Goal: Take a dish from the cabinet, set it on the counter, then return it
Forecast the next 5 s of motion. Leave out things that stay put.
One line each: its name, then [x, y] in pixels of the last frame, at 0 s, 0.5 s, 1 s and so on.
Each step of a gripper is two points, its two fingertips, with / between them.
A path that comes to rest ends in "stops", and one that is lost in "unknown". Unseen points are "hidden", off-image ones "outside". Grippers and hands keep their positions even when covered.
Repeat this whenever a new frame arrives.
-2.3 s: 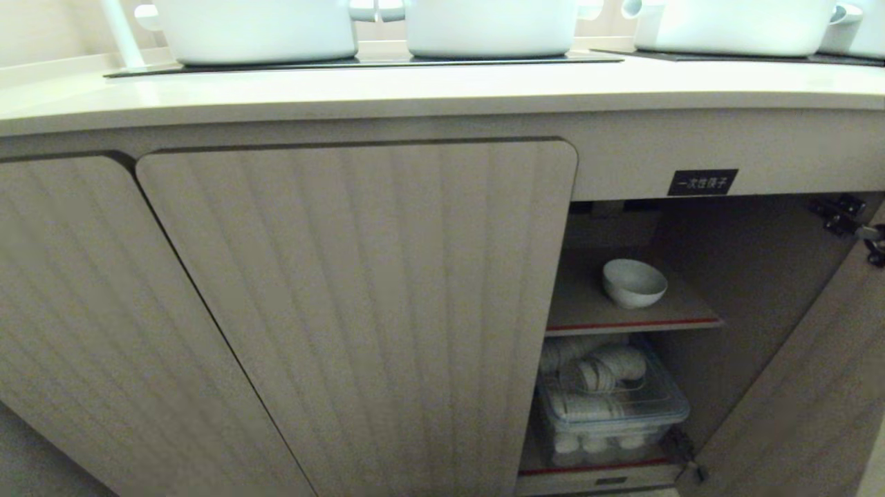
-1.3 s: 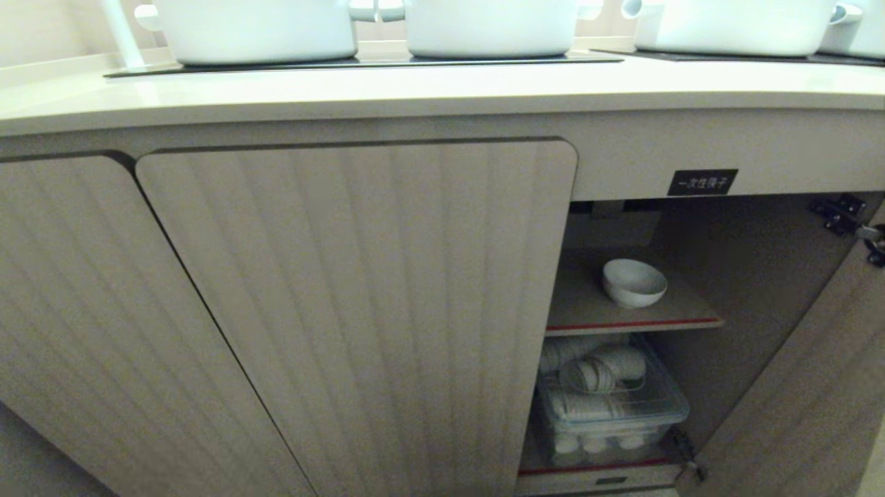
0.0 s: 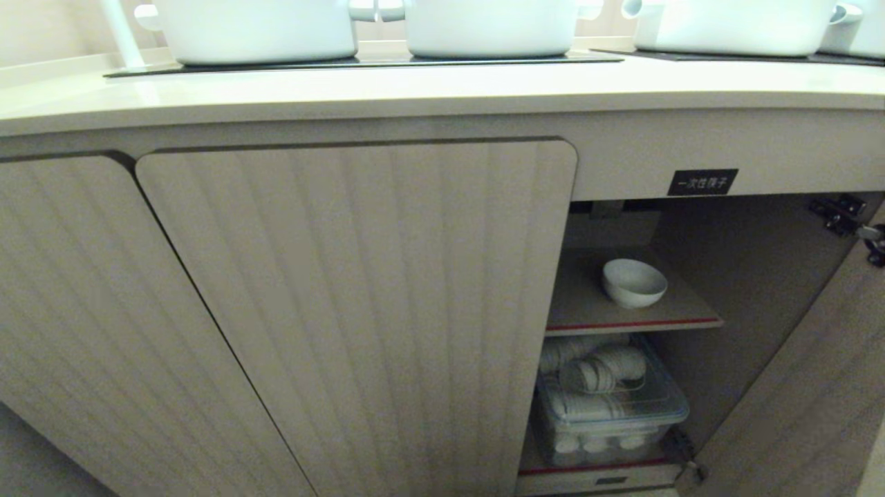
robot's right gripper: outside [862, 413]/[866, 412] [807, 410]/[811, 409] [780, 407]/[784, 407] [760, 411]/[763, 410] [737, 366]/[740, 366] [710, 327]/[713, 326] [690, 290]/[692, 289] [679, 271]/[682, 271] [677, 259]/[679, 259] [669, 253]/[671, 253]

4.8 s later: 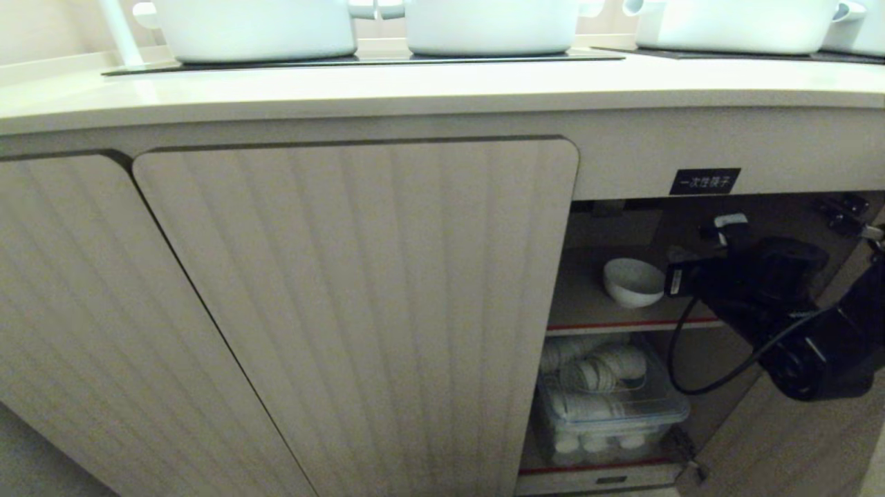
robot's right gripper: [673, 254]/[675, 254] [665, 250]/[667, 250] [663, 240]/[665, 240] [666, 240]/[668, 240] [666, 240]/[669, 240] [653, 242]/[682, 240] [644, 246]/[689, 242] [638, 249]/[689, 244] [636, 246]/[690, 241] stops

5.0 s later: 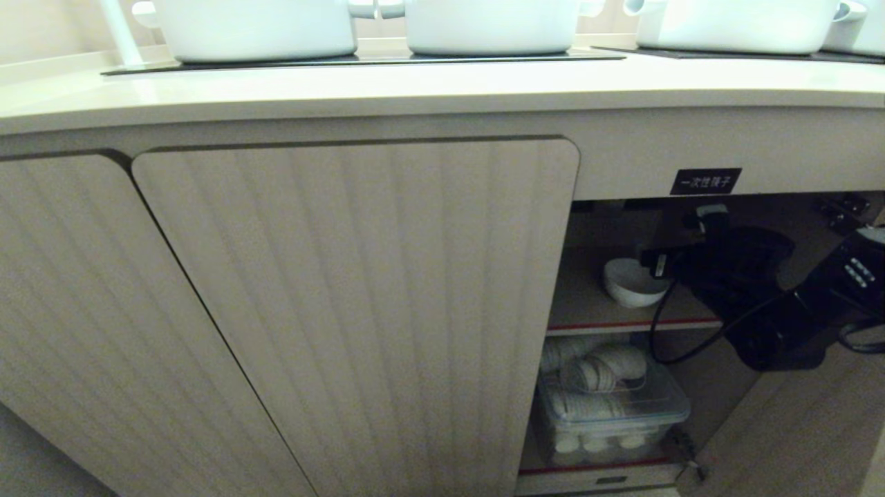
robot's right gripper: [635, 242]/[691, 237] [633, 239]/[687, 234] [638, 249]/[691, 244] [638, 254]/[691, 250] [638, 257]/[692, 252] [637, 263]/[691, 258] [637, 270]/[690, 265] stops

